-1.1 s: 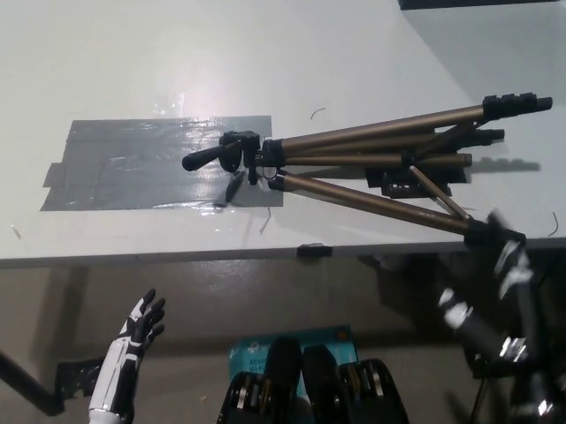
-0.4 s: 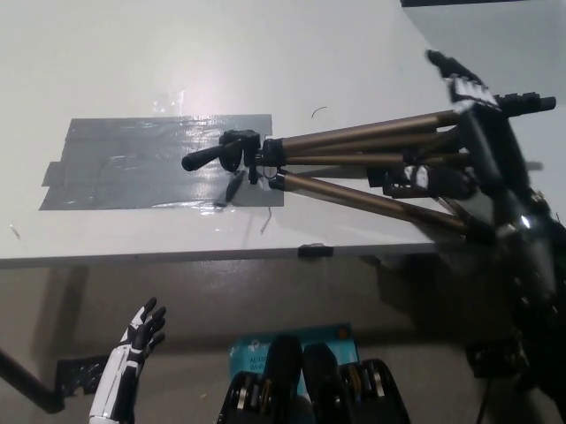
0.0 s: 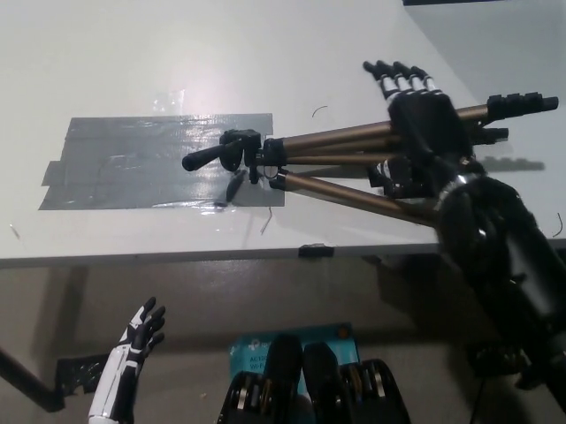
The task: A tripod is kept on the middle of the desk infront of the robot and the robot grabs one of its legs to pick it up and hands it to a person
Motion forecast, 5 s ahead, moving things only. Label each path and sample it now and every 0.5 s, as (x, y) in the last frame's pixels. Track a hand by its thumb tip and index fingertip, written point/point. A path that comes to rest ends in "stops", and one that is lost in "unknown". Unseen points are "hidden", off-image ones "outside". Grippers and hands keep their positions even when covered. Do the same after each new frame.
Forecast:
bronze and black tripod: (380, 161) (386, 160) (386, 157) (381, 125) (364, 68) (344, 63) (334, 84) (320, 55) hidden hidden hidden
left robot hand: (147, 324)/(154, 299) (148, 322)/(155, 296) (148, 321)/(155, 295) (147, 317)/(157, 290) (148, 314)/(159, 286) (150, 313)/(163, 286) (154, 314)/(166, 287) (157, 316)/(170, 289) (157, 316)/(169, 290) (160, 315)/(170, 291) (168, 318)/(174, 295)
right robot hand: (369, 172)/(364, 64) (373, 173)/(369, 79) (375, 170)/(372, 105) (373, 138)/(368, 64) (359, 80)/(354, 8) (340, 71)/(336, 14) (333, 98)/(320, 27) (319, 95)/(298, 9) (338, 137)/(332, 55) (395, 228)/(423, 155) (394, 355)/(436, 258)
human hand: outside outside outside outside outside outside (301, 71)/(329, 113) (298, 35)/(318, 93) outside outside outside

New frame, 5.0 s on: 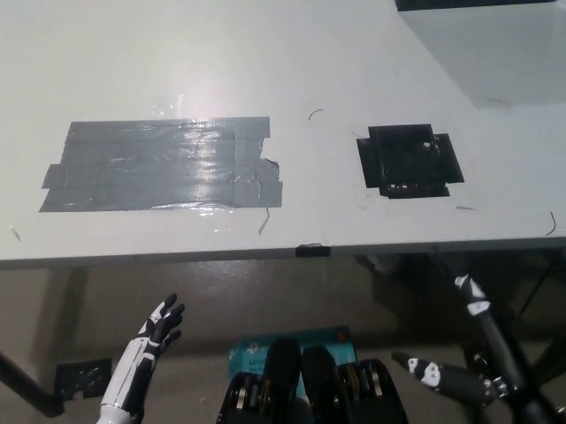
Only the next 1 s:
right robot hand: (394, 355)/(436, 258) (370, 368)/(423, 299) (372, 363)/(417, 301)

